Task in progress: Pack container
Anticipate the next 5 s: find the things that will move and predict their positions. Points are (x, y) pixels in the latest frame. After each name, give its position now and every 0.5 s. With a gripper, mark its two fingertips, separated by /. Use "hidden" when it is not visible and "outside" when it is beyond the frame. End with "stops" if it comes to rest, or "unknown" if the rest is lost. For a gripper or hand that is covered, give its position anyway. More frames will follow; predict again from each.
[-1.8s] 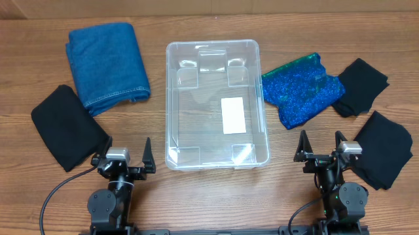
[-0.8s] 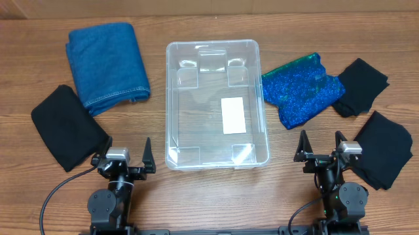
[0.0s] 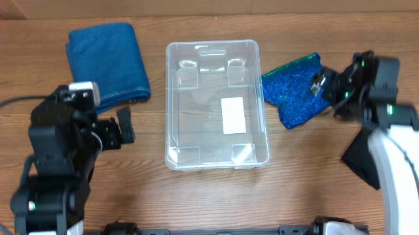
blue sequined cloth: (301, 89) (301, 89) (245, 91) (205, 94) (220, 100) stops
small black cloth: (355, 87) (355, 87) (355, 87) (355, 87) (355, 87) (354, 87) (349, 66) (302, 51) (194, 89) stops
robot's left gripper: (85, 113)/(128, 108) (92, 113)/(132, 108) stops
robot's right gripper: (315, 79)/(347, 92) (301, 100)/(317, 113) (303, 41)/(304, 41) (204, 93)/(205, 92) (269, 38)/(311, 33) (375, 86)/(394, 108) (351, 90)/(351, 90) (274, 43)/(275, 43) (189, 79)/(189, 79) (316, 20)/(356, 37) (398, 150)/(407, 183)

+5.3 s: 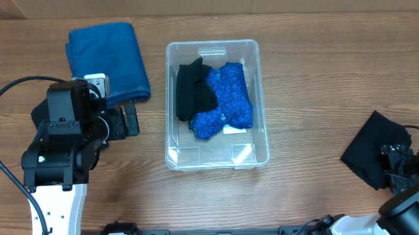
folded black cloth: (379, 150) (356, 110) (288, 125) (220, 139) stops
large folded black cloth: (69, 127) (69, 127) (69, 127) (69, 127) (71, 126) (74, 124) (88, 115) (149, 77) (172, 95) (194, 114) (216, 132)
robot's left gripper: (94, 115)/(134, 110) (94, 115)/(134, 110) (94, 115)/(134, 110) (94, 115)/(134, 110) (79, 127)/(118, 116) (39, 167)/(49, 140) (81, 127)/(82, 127) (141, 87)/(142, 87) (204, 130)/(205, 132) (210, 102)/(219, 132) (252, 124)/(252, 124)
robot's right gripper: (382, 157)/(390, 181) (366, 104)/(367, 104) (225, 120)/(225, 119) (210, 128)/(228, 103) (298, 66)/(339, 66) (312, 78)/(349, 84) (312, 81)/(348, 87) stops

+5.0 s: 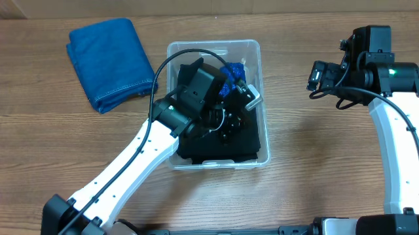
clear plastic bin: (216, 104) (216, 104) (216, 104) (216, 104) (216, 104) (216, 104) (216, 104) (216, 104) (220, 105) (225, 105) (227, 105)
large folded black cloth: (216, 132) (216, 132) (216, 132) (216, 132) (216, 132) (216, 132) (216, 132) (216, 132) (221, 132) (225, 133) (227, 133)
folded blue jeans: (111, 64) (111, 64) (111, 64) (114, 63) (116, 62) (118, 61) (118, 61) (127, 67) (177, 77) (226, 87) (241, 100)
robot's left gripper: (252, 124)/(252, 124) (242, 129)/(242, 129) (180, 69)/(212, 80) (45, 93)/(67, 73) (86, 80)/(100, 65) (91, 82)/(104, 63) (91, 80)/(106, 59) (108, 71)/(109, 70) (170, 54)/(172, 54) (241, 80)/(244, 80) (226, 94)/(228, 93)
robot's right gripper: (312, 81)/(348, 88) (312, 83)/(348, 90) (326, 80)/(361, 91) (350, 84)/(380, 103) stops

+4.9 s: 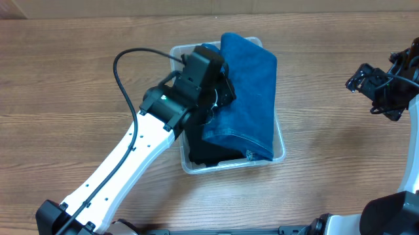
clear plastic bin: (227, 105) (227, 105) (227, 105) (227, 105) (227, 105) (227, 105) (221, 105) (211, 106) (207, 106) (203, 106) (200, 106)
folded blue jeans: (242, 99) (238, 103) (236, 104) (232, 108) (227, 112) (227, 113) (219, 112) (210, 112) (206, 112) (203, 113) (200, 113)
robot's left gripper: (229, 89)/(231, 88) (226, 88)/(228, 86) (217, 96)/(220, 95) (229, 84)/(229, 84) (244, 118)/(244, 118) (208, 96)/(218, 97) (97, 101)/(119, 89) (96, 103)/(119, 91) (96, 104)/(119, 92) (91, 104)/(118, 92) (69, 108)/(108, 96)
robot's right gripper: (348, 86)/(378, 104) (347, 86)/(378, 104) (347, 86)/(378, 104) (347, 86)/(378, 104) (347, 86)/(378, 104) (334, 94)/(358, 104) (272, 139)/(286, 138) (269, 92)/(300, 93) (257, 86)/(285, 84) (271, 72)/(301, 73) (320, 59)/(363, 63)

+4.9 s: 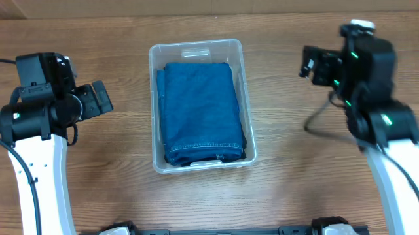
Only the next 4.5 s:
robot's left gripper: (67, 109)/(104, 95) (77, 159)/(121, 153) (86, 178)/(129, 173) (87, 179)/(129, 173) (87, 179)/(129, 173) (87, 179)/(129, 173) (100, 156)/(139, 156) (110, 139)/(145, 139) (105, 140)/(140, 138) (105, 140)/(140, 138)
robot's right gripper: (308, 51)/(348, 54) (333, 141)/(375, 146) (326, 161)/(367, 167) (306, 139)/(345, 134) (293, 136)/(327, 130) stops

